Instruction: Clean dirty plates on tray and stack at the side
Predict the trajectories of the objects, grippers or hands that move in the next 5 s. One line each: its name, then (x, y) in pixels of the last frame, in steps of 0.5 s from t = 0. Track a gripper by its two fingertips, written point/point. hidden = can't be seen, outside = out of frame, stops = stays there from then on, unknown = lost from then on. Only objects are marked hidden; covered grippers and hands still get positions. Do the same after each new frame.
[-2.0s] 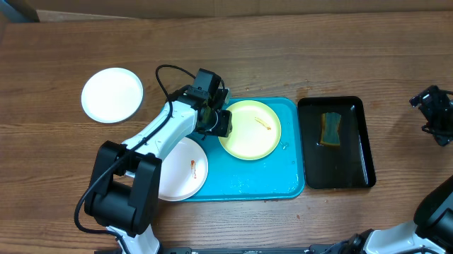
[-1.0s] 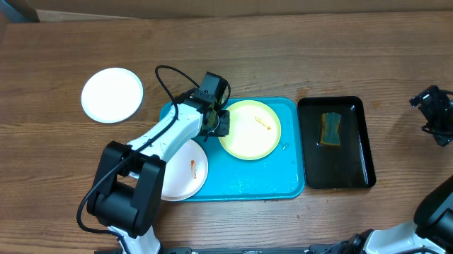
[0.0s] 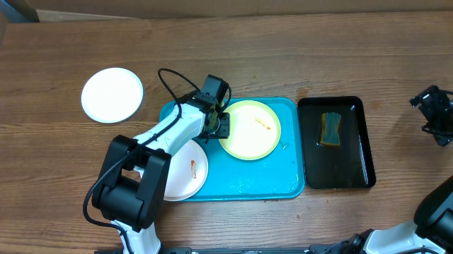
robot's left gripper: (211, 131)/(224, 131) (212, 132)/(224, 131) (204, 127)/(234, 127) (211, 126)/(228, 126) (214, 126)/(225, 126) stops
robot's right gripper: (413, 100)/(432, 128) (413, 100)/(432, 128) (413, 100)/(432, 128) (413, 95)/(430, 122) (360, 102)/(380, 125) (321, 120)/(353, 131) (321, 143)/(345, 149) (323, 149)/(343, 154) (323, 133)/(347, 137) (330, 140)/(333, 141) (329, 130)/(334, 131)

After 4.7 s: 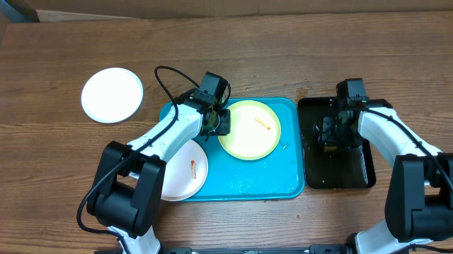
robot's right gripper: (322, 137)/(341, 140) (321, 126)/(342, 130) (327, 120)/(334, 121) (328, 122)/(332, 122) (322, 123)/(339, 126) (322, 125)/(339, 128) (321, 129)/(341, 132) (330, 136)/(330, 136) stops

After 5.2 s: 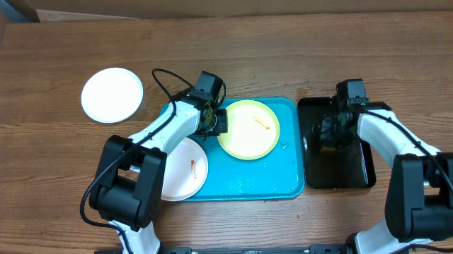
green and yellow sponge: (331, 135) hidden hidden hidden hidden (257, 130) (250, 123) (318, 113) (339, 126) stops
robot's right gripper: (331, 136)/(331, 136) (333, 136)/(333, 136) (329, 123)/(329, 123) (274, 113)/(274, 113) (268, 119)/(268, 119) (258, 126)/(258, 126) (245, 133)/(245, 133) (321, 108)/(321, 108) (335, 123)/(345, 126) (349, 89)/(371, 99) (366, 88)/(396, 106)

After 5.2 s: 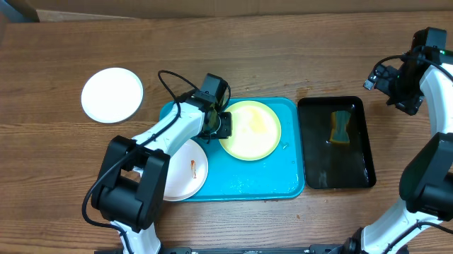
yellow plate: (250, 131) (250, 128) (256, 112) (282, 98) (316, 108) (346, 115) (339, 114) (299, 106) (236, 102) (173, 99) (109, 96)
robot's left gripper: (219, 133)/(227, 133) (221, 135)/(221, 135) (220, 102)/(220, 102) (251, 93)/(251, 93) (285, 96)/(285, 96) (329, 99)/(329, 99) (324, 98)/(324, 98) (267, 91)/(267, 91) (125, 90)/(125, 90) (65, 110)/(65, 110) (74, 115)/(78, 110)
robot's right gripper: (366, 88)/(396, 106) (366, 88)/(396, 106) (366, 87)/(396, 106) (368, 82)/(397, 101) (403, 79)/(426, 104) stops

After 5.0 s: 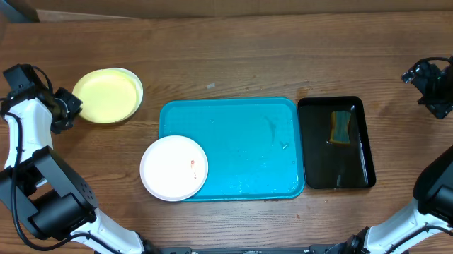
white plate with red stain: (174, 168) (174, 168) (174, 168) (174, 168) (180, 160) (200, 153) (225, 150) (235, 148) stops
robot's left gripper: (73, 116)/(79, 108) (115, 135)/(129, 117) (131, 150)/(155, 141) (132, 161)/(148, 155) (143, 178)/(151, 175) (181, 158)/(181, 158) (200, 152)/(211, 150) (199, 141)/(206, 141) (198, 143)/(206, 142) (201, 144)/(209, 143) (204, 144)/(211, 143)
robot's right gripper: (404, 79)/(427, 105) (404, 79)/(427, 105) (404, 79)/(427, 105) (404, 79)/(427, 105) (404, 79)/(427, 105) (404, 79)/(427, 105) (404, 79)/(427, 105) (404, 79)/(427, 105) (397, 86)/(410, 100) (342, 108)/(364, 117) (325, 135)/(349, 139)

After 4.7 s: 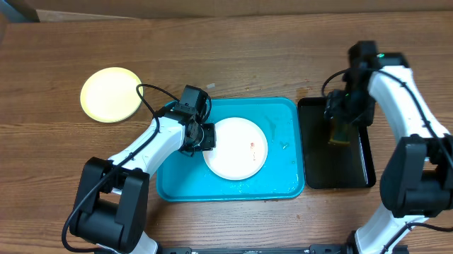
green and yellow sponge: (340, 128) (338, 131) (337, 133) (334, 133) (332, 129) stops
robot's right gripper: (329, 119)/(352, 124) (335, 138)/(339, 139) (323, 128)/(351, 132) (328, 129)/(338, 132) (323, 125)/(335, 128) (319, 118)/(336, 123) (325, 113)/(344, 118) (326, 119)/(334, 121) (322, 127)/(339, 131) stops

